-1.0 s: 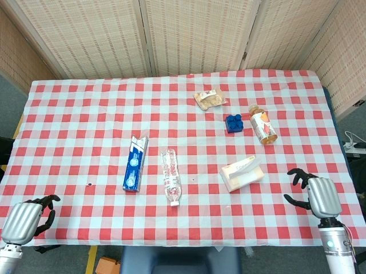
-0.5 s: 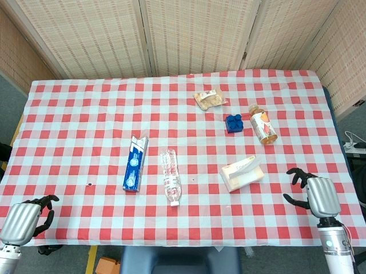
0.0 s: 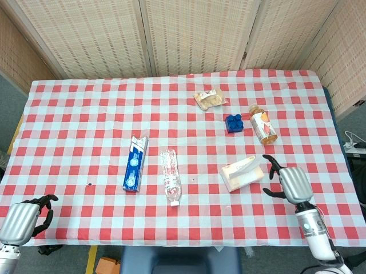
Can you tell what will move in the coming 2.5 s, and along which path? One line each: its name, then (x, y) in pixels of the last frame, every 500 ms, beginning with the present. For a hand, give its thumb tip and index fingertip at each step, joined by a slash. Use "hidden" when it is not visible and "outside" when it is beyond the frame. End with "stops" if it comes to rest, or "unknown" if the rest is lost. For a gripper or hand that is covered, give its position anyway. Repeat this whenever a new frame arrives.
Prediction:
white tissue sheet: (244, 168) (244, 168) (243, 167) (250, 168) (289, 176) (279, 204)
right hand: (263, 189)/(263, 155) (244, 179)/(242, 159) (247, 171)/(246, 162) (260, 162)/(261, 156) (299, 178)/(300, 172) (291, 189)/(295, 166)

